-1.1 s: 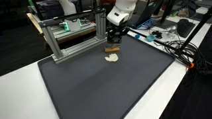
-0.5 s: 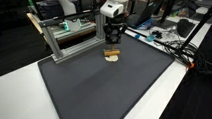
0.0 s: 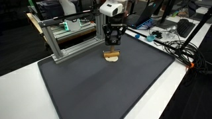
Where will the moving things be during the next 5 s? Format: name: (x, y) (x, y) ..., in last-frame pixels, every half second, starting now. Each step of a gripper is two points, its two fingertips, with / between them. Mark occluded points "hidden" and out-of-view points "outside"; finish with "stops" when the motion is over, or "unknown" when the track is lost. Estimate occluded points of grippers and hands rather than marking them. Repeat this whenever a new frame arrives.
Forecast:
wooden hand roller: (112, 53) (113, 54) (113, 56) (114, 60) (113, 61) (108, 50) (103, 39) (95, 23) (97, 24) (95, 25) (94, 26)
gripper: (110, 41)/(116, 41) (111, 42)/(118, 42) (112, 43)/(119, 44) (112, 47)/(120, 48) (110, 45)/(118, 45) (102, 24)/(110, 24) (99, 17)/(107, 17) (91, 3)/(98, 3) (92, 2)/(99, 2) (92, 10)/(99, 10) (90, 8)/(96, 8)

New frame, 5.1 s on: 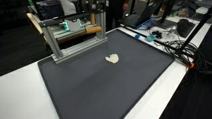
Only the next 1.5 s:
gripper: (89, 8)/(95, 8) (87, 10)/(93, 9) (81, 8)/(92, 7) (78, 4)/(91, 2)

